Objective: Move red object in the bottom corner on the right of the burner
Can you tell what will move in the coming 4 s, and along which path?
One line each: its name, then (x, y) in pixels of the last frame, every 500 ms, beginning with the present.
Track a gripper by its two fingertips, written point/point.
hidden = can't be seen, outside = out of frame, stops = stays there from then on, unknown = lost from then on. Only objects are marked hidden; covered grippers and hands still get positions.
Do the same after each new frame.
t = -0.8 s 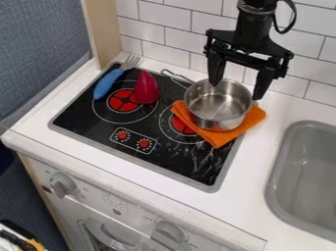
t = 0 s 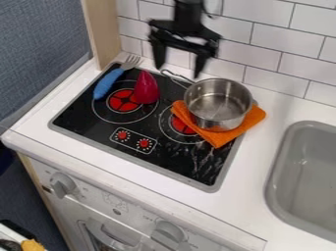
red cone-shaped toy: (146, 89) (146, 89) (146, 89) (146, 89) (145, 89) (159, 79) (181, 118) (190, 141) (190, 149)
black robot gripper: (159, 69)/(196, 78) (125, 65)/(158, 72) (121, 80)/(155, 86) (127, 91)/(160, 98) (130, 94)/(157, 100) (143, 83)/(173, 90) (163, 123)/(195, 132) (172, 146)/(204, 157) (169, 150)/(206, 162)

